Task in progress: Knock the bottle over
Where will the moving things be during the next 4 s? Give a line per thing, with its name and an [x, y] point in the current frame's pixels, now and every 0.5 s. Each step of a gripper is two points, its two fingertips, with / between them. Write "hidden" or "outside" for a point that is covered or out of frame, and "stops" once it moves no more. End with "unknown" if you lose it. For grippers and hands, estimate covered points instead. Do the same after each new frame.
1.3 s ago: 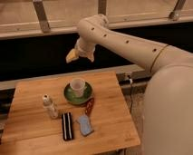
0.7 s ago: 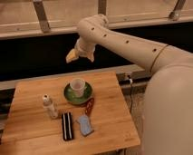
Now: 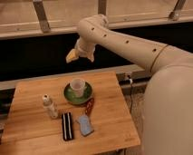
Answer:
robot's right gripper: [69, 62]/[89, 61] [69, 62]/[89, 61] [69, 62]/[89, 60] [54, 66]/[75, 60] [50, 75]/[70, 68] [49, 76]/[69, 68] [47, 94]/[67, 85] [47, 101]/[68, 94] [49, 107]/[69, 100]

